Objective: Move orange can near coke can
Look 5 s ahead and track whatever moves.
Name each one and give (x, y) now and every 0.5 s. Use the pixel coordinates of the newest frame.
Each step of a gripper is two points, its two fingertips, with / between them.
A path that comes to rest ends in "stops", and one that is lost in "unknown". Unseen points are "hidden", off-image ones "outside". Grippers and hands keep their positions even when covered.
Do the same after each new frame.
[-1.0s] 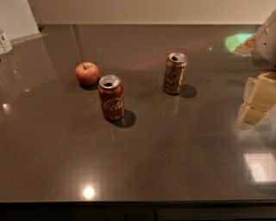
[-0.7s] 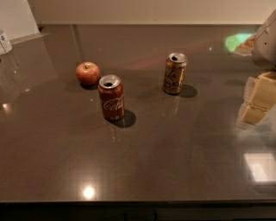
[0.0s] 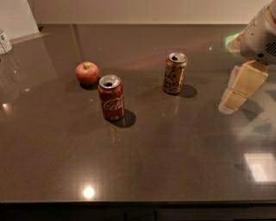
orange LaCroix can: (175, 74) (175, 74) (175, 74) (175, 74) (175, 74) (175, 73) (174, 70) (162, 75) (149, 85) (142, 94) (138, 99)
robot gripper: (225, 110)/(229, 46) (204, 97)/(216, 46) (186, 88)/(203, 44) (176, 84)/(195, 44) (173, 81)/(190, 47) (173, 77)/(184, 53) (173, 71)/(178, 59) (163, 76)/(167, 62) (151, 86)/(154, 70) (143, 95)/(146, 78) (140, 101)/(142, 82)

